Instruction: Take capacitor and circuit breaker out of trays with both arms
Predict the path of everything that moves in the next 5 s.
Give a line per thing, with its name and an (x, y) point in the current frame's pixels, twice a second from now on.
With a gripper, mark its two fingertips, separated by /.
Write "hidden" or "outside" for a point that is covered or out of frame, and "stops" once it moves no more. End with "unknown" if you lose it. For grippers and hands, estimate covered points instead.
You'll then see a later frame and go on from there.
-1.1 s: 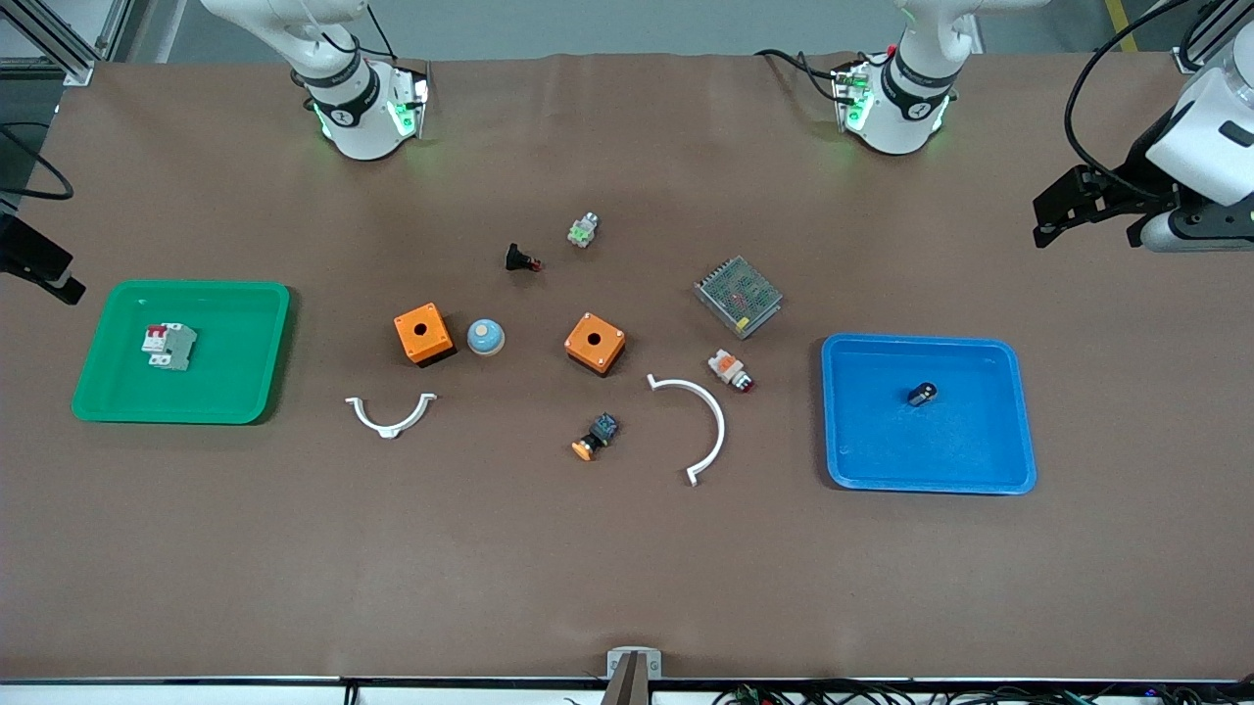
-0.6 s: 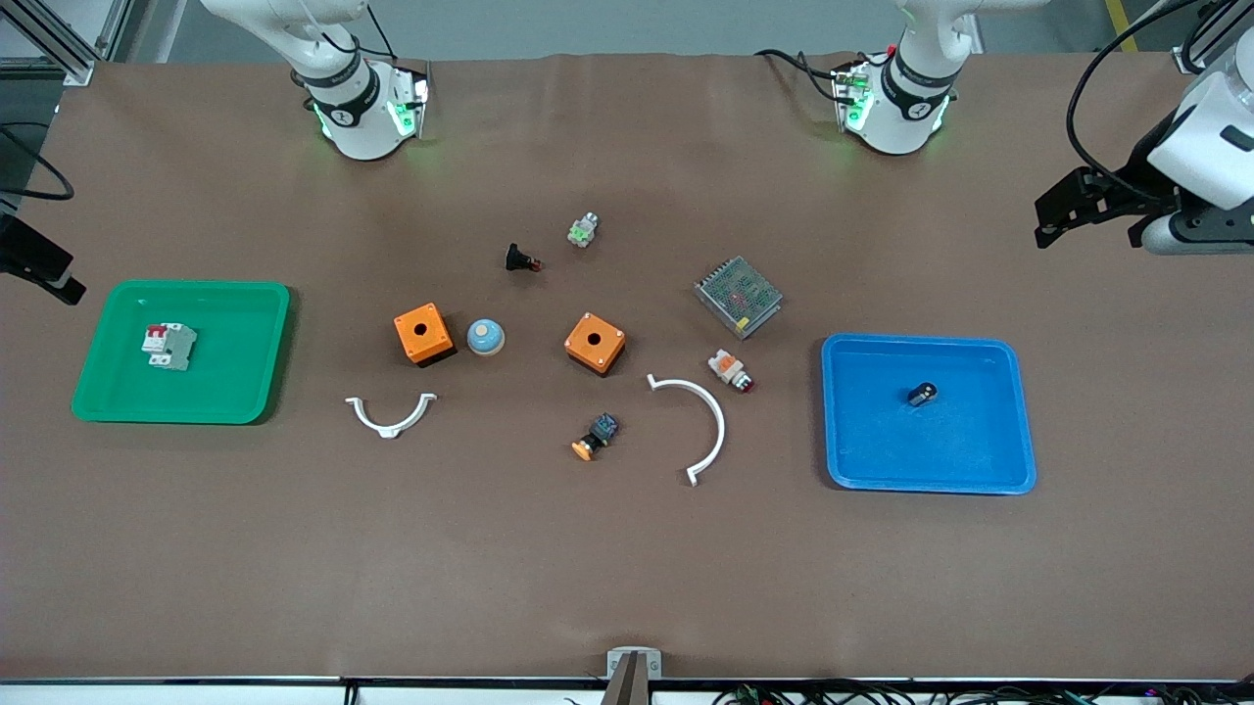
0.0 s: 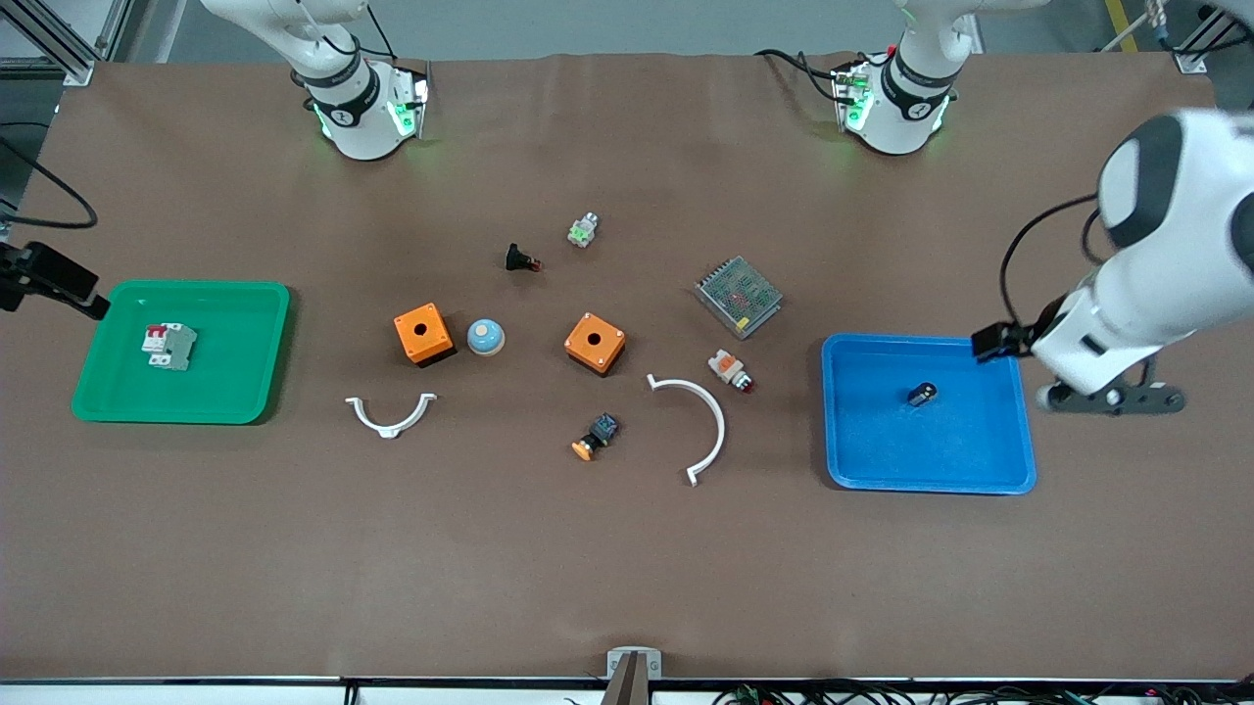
white circuit breaker with red switch: (169, 345) (169, 345) (169, 345) (169, 345) (169, 345) (169, 345) (169, 345) (165, 343) (248, 360) (336, 379) (419, 398)
robot's left gripper: (983, 355)/(1056, 356) (925, 393)/(984, 395) (906, 399)/(948, 400) (898, 396)/(936, 397) (907, 397)/(925, 398) (898, 392)/(918, 394) (793, 356)/(813, 357) (696, 323)/(715, 322) (666, 318)/(683, 316) (656, 332)/(685, 327) (680, 362)/(732, 348)
robot's right gripper: (21, 303)/(102, 312) (4, 314)/(73, 323) (22, 329)/(81, 334) (86, 330)/(138, 334) (112, 332)/(161, 336) (131, 341)/(178, 344) (155, 342)/(179, 344) (152, 340)/(172, 342) (112, 351)/(138, 350) (300, 368)/(326, 367) (414, 397)/(437, 396)

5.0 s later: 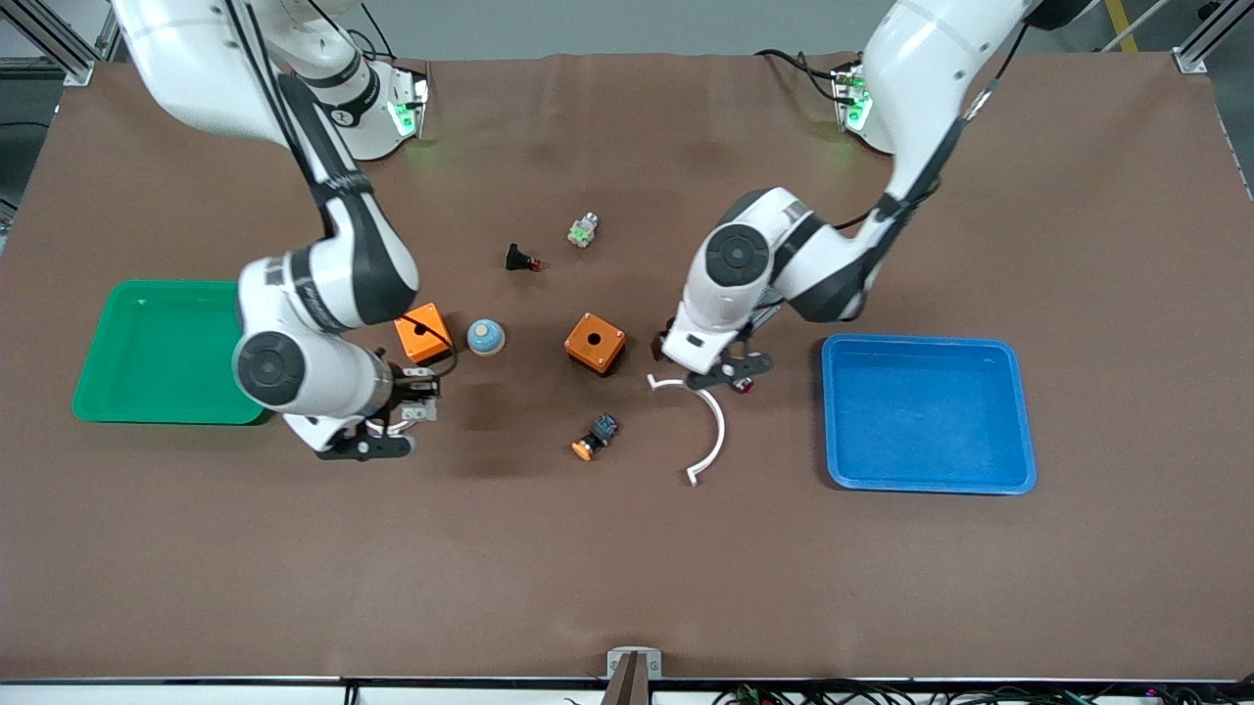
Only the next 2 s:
white circuit breaker with red switch: (415, 396) (456, 420) stops
robot's left gripper: (669, 357)/(720, 344) (853, 395)/(923, 378) (967, 352)/(1050, 343) (1029, 265)/(1113, 264) (1020, 222)/(1103, 221)
robot's right gripper: (406, 394)/(430, 393) (456, 421)/(478, 423) (443, 421)/(479, 425) (350, 332)/(414, 338) (175, 266)/(241, 275)

